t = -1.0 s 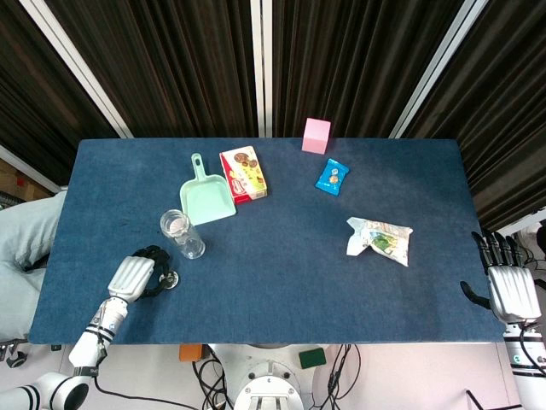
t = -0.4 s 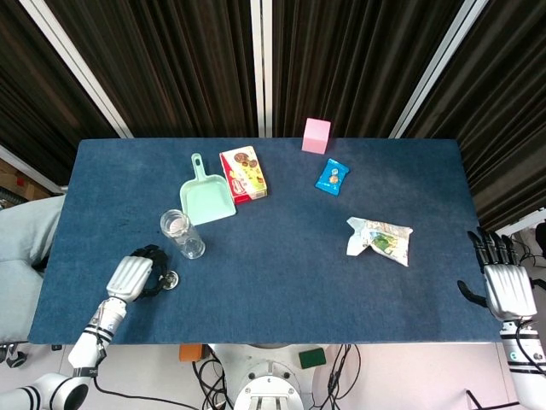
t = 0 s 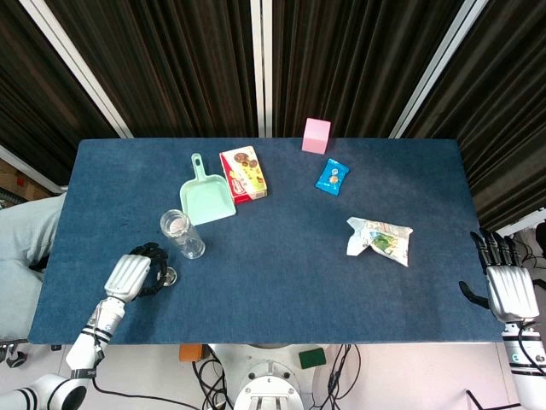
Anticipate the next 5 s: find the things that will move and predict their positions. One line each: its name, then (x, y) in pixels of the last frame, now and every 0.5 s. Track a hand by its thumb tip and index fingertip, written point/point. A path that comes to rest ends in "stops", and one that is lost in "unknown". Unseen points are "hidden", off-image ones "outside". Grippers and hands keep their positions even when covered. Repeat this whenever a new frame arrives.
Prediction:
small round metal strainer: (167, 276) (145, 262) (122, 220) (162, 218) (176, 220) stops
left robot hand: (162, 280)/(164, 272) (139, 266)/(140, 259) (116, 222)/(115, 214) (157, 218)/(159, 211) (174, 218)/(177, 212) (171, 219)/(173, 212) (169, 219)/(170, 212) (169, 221)/(170, 214) (169, 221)/(173, 208) (166, 218)/(174, 193) (160, 214)/(168, 184)
right robot hand: (461, 283)/(472, 232) (463, 283)/(475, 232) (463, 282)/(477, 231) (467, 283)/(482, 233) stops

